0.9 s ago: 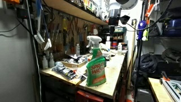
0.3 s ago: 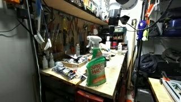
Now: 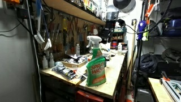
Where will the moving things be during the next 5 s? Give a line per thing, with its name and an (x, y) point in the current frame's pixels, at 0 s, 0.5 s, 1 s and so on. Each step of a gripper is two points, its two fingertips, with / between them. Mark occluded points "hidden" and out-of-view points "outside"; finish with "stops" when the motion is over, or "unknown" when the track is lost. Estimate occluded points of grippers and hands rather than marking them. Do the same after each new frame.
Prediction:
black and blue marker: (106, 59) (106, 59) (106, 59) (106, 59) (106, 59) (106, 59) (107, 59) (107, 59) (108, 60) (108, 63) (108, 63)
gripper: (109, 43)/(106, 44) (110, 51)/(104, 53) (110, 53)/(102, 55) (108, 55)/(99, 57) (107, 58)/(99, 60) (106, 59)/(98, 60) (105, 60)/(98, 61) (105, 59)/(97, 60) (106, 60)/(98, 60) stops

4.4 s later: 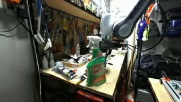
clear glass jar: hidden hidden hidden hidden (106, 45) (109, 47) (113, 51) (116, 53) (119, 55) (116, 56) (113, 57)
gripper: (105, 59)/(98, 60) (106, 59)/(99, 60) (105, 60)/(100, 61) (104, 60)/(99, 60) (107, 46)/(102, 46) (115, 42)/(111, 41) (118, 46)/(113, 46) (124, 50)/(119, 51) (123, 51)/(118, 52) (120, 52)/(115, 52) (117, 52)/(112, 53)

